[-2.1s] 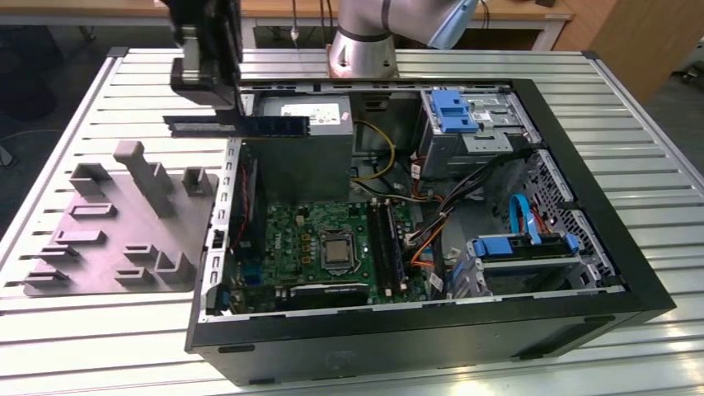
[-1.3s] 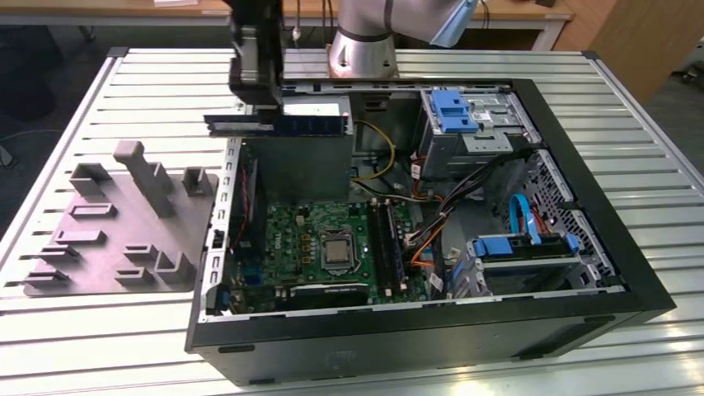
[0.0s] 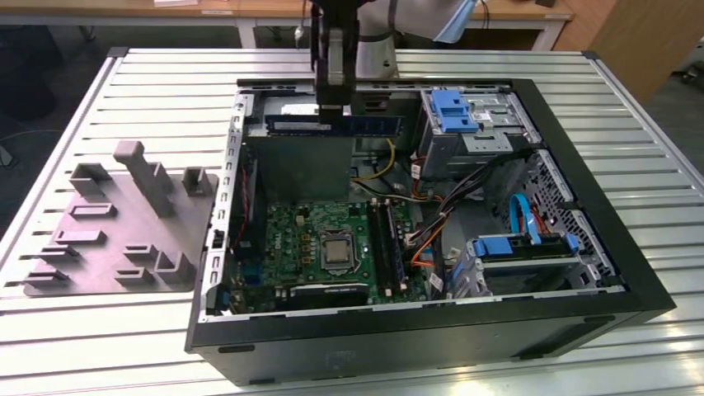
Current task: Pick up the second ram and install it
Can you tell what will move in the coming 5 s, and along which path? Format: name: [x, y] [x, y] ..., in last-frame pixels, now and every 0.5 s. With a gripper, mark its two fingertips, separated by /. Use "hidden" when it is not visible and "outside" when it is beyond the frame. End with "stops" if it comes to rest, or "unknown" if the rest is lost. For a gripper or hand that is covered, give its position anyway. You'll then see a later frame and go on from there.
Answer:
blue RAM stick: [333, 125] [337, 133] [340, 140] [341, 147] [346, 154] [350, 159] [352, 164] [354, 169] [356, 174] stops
gripper: [332, 127]/[332, 128] [336, 134]/[336, 135] [338, 142]/[338, 143] [341, 149]/[341, 150] [344, 157]/[344, 158] [352, 161]/[352, 162] [356, 166]/[356, 167] [357, 172]/[357, 173] [358, 176]/[358, 177] stops

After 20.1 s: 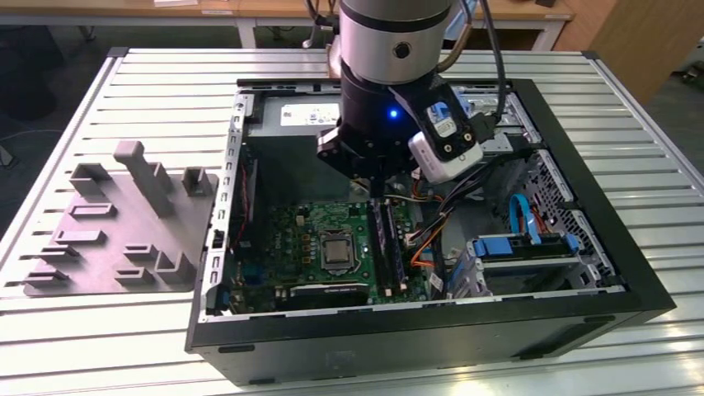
blue RAM stick: [377, 196] [379, 199] [381, 201] [384, 204] [385, 208] [384, 212] [384, 214] [384, 217] [383, 219] stops
gripper: [381, 197]/[380, 197] [383, 198]/[382, 198] [386, 201]/[385, 201] [390, 203]/[389, 203] [389, 206]/[388, 206] [389, 210]/[388, 210] [389, 214]/[387, 214] [388, 215]/[387, 215] [388, 216]/[387, 216] stops

